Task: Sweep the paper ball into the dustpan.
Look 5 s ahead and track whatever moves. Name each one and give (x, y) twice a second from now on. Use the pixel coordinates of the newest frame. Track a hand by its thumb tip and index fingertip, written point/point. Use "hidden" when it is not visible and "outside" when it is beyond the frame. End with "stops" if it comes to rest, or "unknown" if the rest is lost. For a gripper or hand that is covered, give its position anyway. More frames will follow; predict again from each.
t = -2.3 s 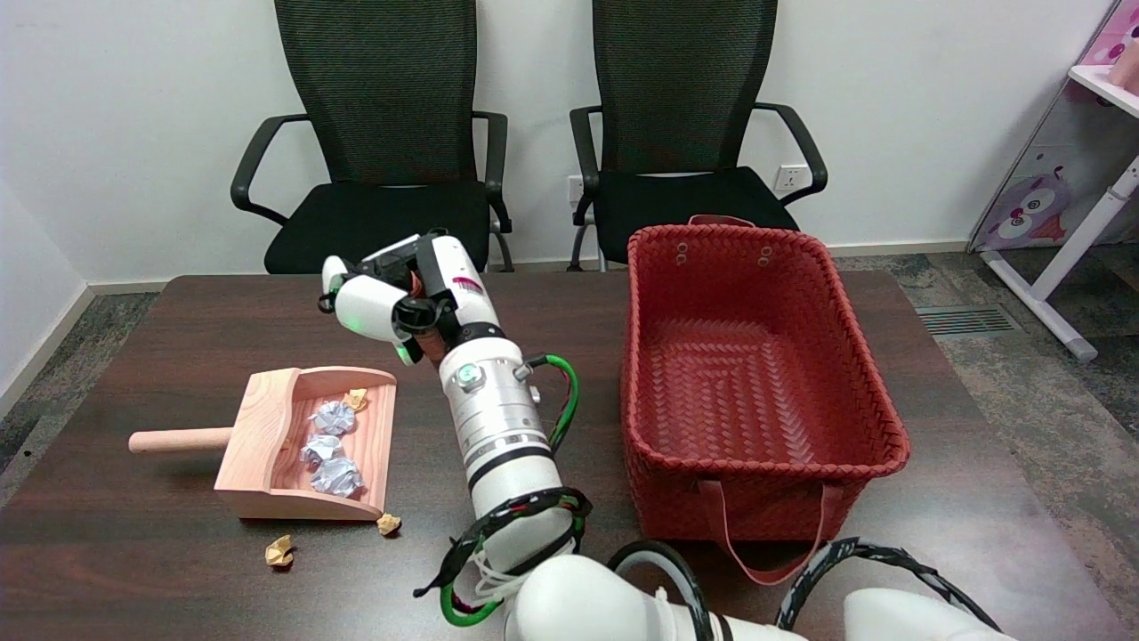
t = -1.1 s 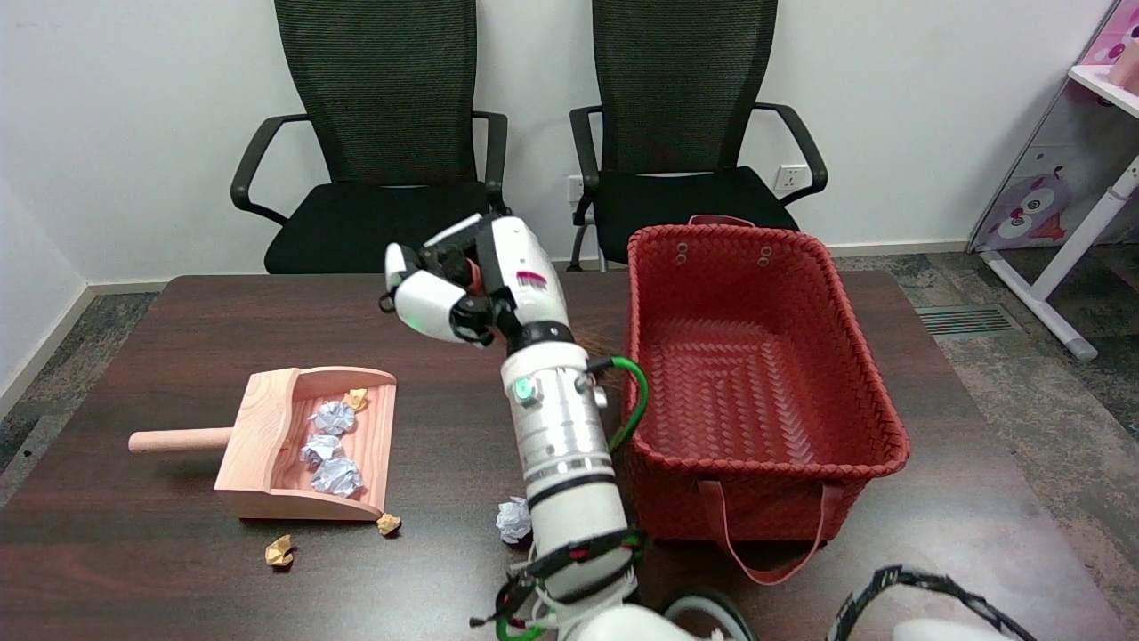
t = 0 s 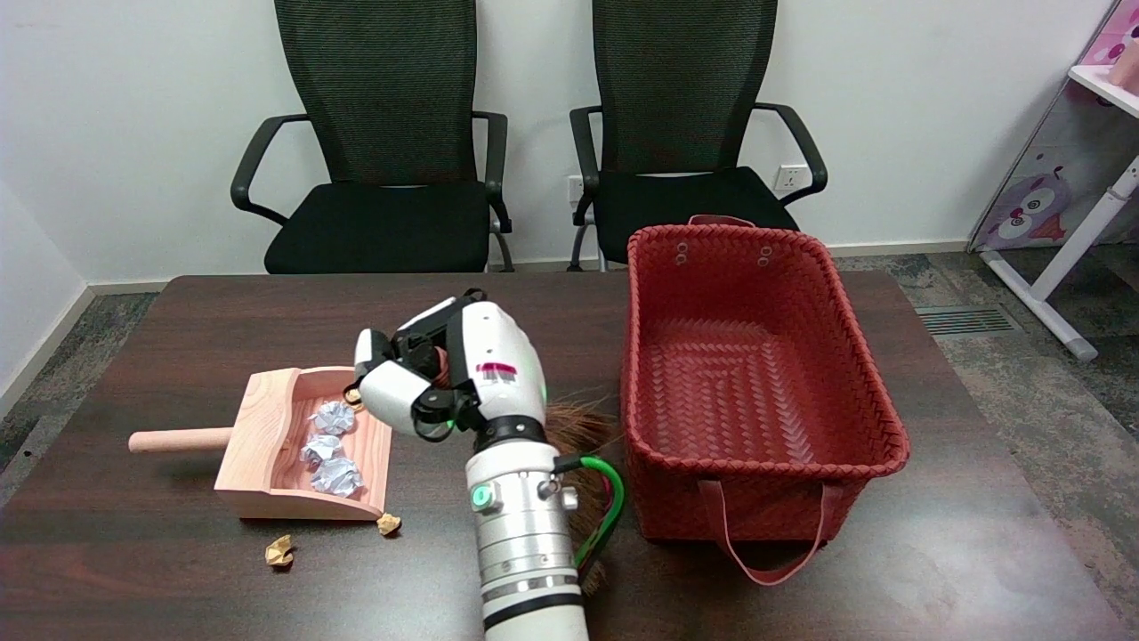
brown straw hand broom: (520, 449) (500, 449) (470, 449) (454, 453) (439, 458) (418, 451) (394, 437) (384, 410) (370, 392) (356, 374) (365, 359)
grey paper ball: hidden hidden hidden hidden hidden hidden hidden (370, 479) (361, 471) (351, 463) (347, 459)
yellow paper ball: (388, 524) (388, 524) (388, 524) (388, 524) (388, 524) hidden hidden hidden hidden hidden (402, 488)
grey paper ball: (336, 475) (336, 475) (336, 475) (336, 475) (336, 475) (336, 475) (336, 475) (329, 475) (320, 475) (310, 474) (306, 474)
white five-fingered robot hand: (432, 361)/(409, 388) (408, 367)/(381, 394) (377, 369)/(351, 394) (374, 369)/(346, 394) (370, 369)/(342, 395) (373, 353)/(343, 378) (380, 327)/(349, 350) (383, 299)/(349, 320) (379, 274)/(343, 291) (375, 249)/(337, 261) (378, 236)/(339, 249)

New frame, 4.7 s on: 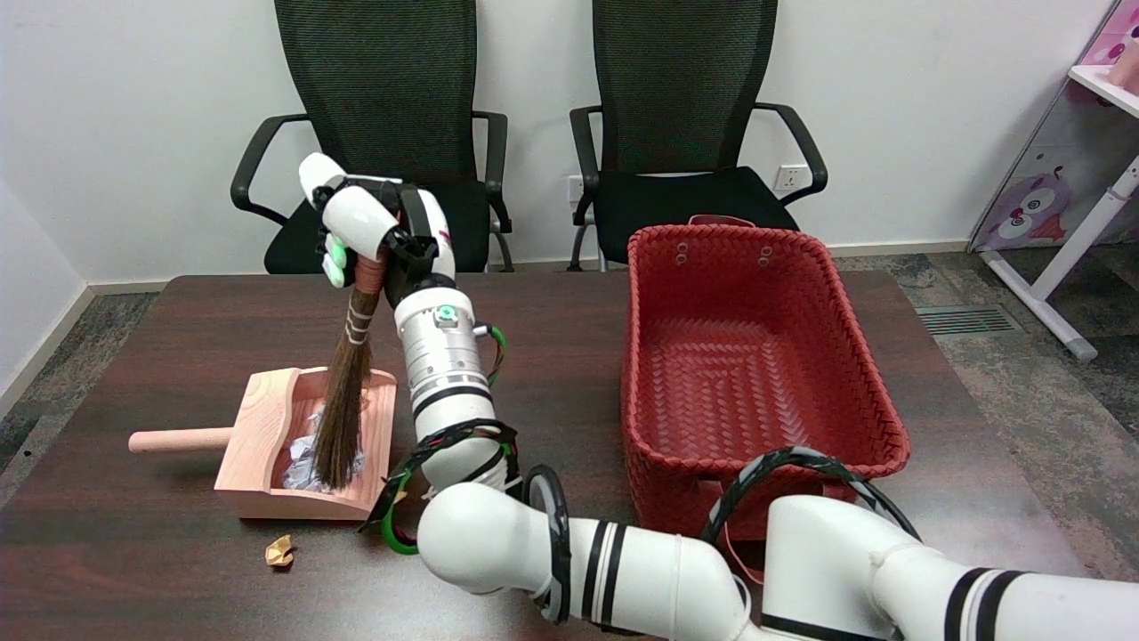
brown straw hand broom: (351, 367) (374, 353) (425, 376) (443, 387) (419, 410) (394, 423) (370, 434) (355, 429) (338, 391) (317, 335) (382, 290)
yellow paper ball: hidden (402, 488) (402, 488) (402, 488) (402, 488) hidden hidden hidden hidden (317, 483) (317, 483)
grey paper ball: (333, 418) (333, 418) (333, 418) (333, 418) (333, 418) (333, 418) (333, 418) (330, 418) (321, 417) (308, 415) (308, 415)
yellow paper ball: hidden (356, 399) (356, 399) (356, 399) (356, 399) hidden hidden hidden hidden (331, 402) (331, 402)
white five-fingered robot hand: (374, 239)/(335, 249) (380, 234)/(341, 249) (407, 270)/(373, 293) (395, 300)/(366, 325) (357, 332)/(332, 357) (335, 344)/(309, 370) (317, 351)/(290, 378) (323, 329)/(289, 350) (339, 279)/(302, 288) (359, 215)/(322, 210) (440, 186)/(401, 176)

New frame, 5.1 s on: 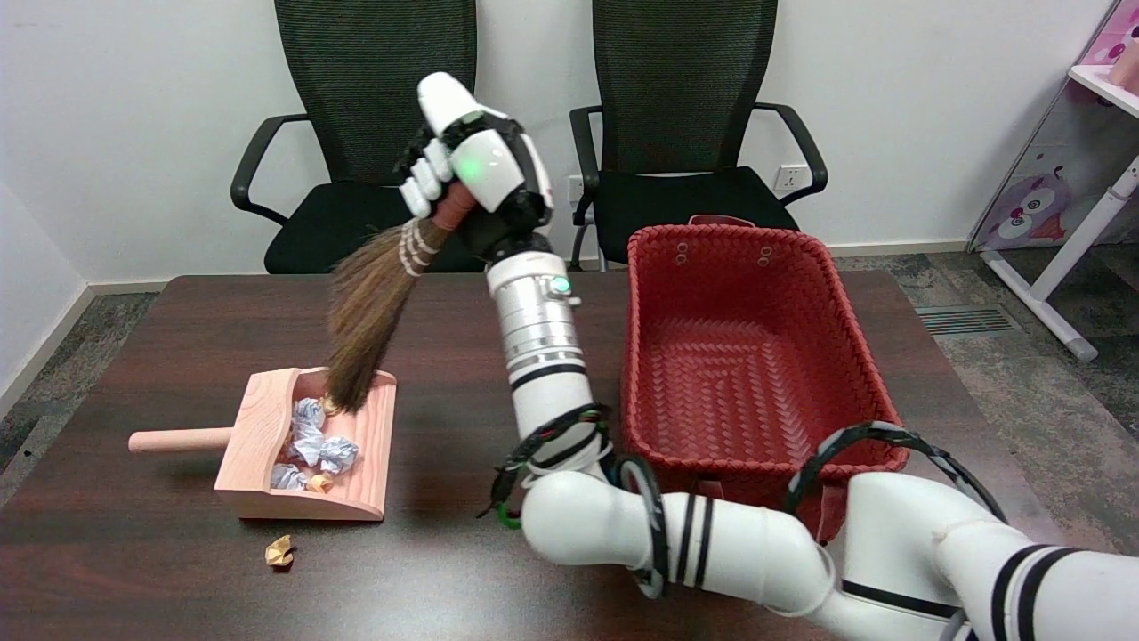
brown straw hand broom: (395, 281) (463, 274) (493, 287) (477, 313) (416, 369) (332, 444) (246, 499) (180, 540) (162, 555) (174, 549) (214, 536)
white five-fingered robot hand: (456, 180)/(416, 169) (504, 173)/(466, 169) (513, 187)/(472, 192) (473, 210)/(432, 228) (408, 260)/(363, 285) (318, 330)/(269, 352) (217, 372)/(167, 398) (134, 401)/(85, 431) (110, 419)/(63, 450) (127, 416)/(83, 448) (173, 407)/(131, 437)

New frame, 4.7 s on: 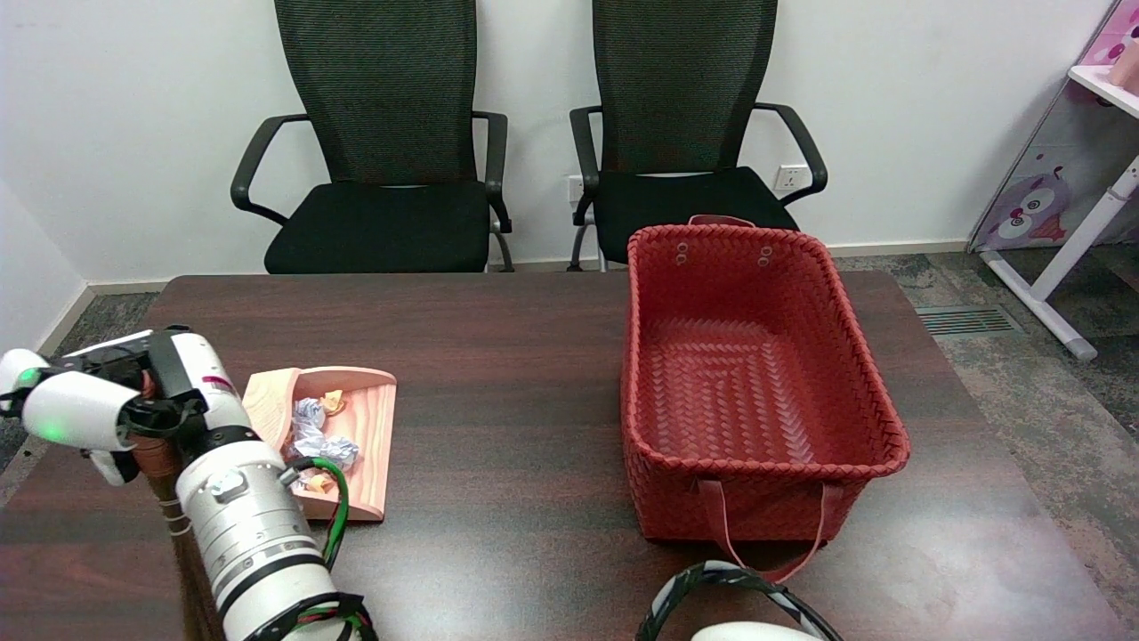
brown straw hand broom: (183, 543) (235, 531) (264, 528) (294, 525) (338, 509) (384, 499) (420, 479) (440, 449) (446, 425) (417, 396) (427, 317)
white five-fingered robot hand: (139, 411)/(96, 443) (196, 404)/(155, 433) (235, 410)/(195, 436) (274, 417)/(235, 440) (319, 401)/(283, 426) (361, 394)/(329, 418) (379, 377)/(349, 402) (394, 347)/(362, 372) (399, 322)/(365, 346) (388, 282)/(348, 307) (411, 198)/(369, 223)

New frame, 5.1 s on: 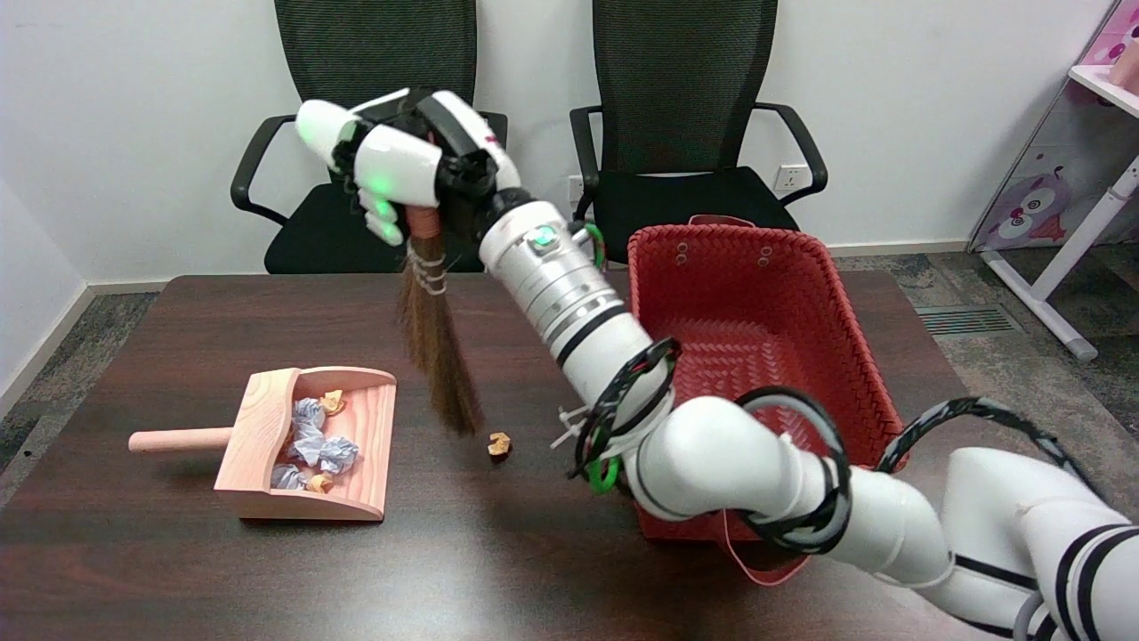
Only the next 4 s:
brown straw hand broom: (432, 299) (500, 281) (502, 333) (494, 379) (448, 403) (401, 427) (345, 439) (307, 420) (314, 360)
grey paper ball: (336, 454) (336, 454) (336, 454) (336, 454) (336, 454) (336, 454) hidden hidden (358, 443)
yellow paper ball: (498, 445) (498, 445) (498, 445) (498, 445) hidden hidden hidden hidden (352, 479)
white five-fingered robot hand: (418, 180)/(376, 205) (472, 174)/(434, 199) (454, 239)/(422, 263) (430, 295)/(403, 318) (382, 319)/(356, 343) (334, 343)/(309, 368) (290, 334)/(260, 359) (267, 298)/(230, 323) (288, 232)/(245, 256)

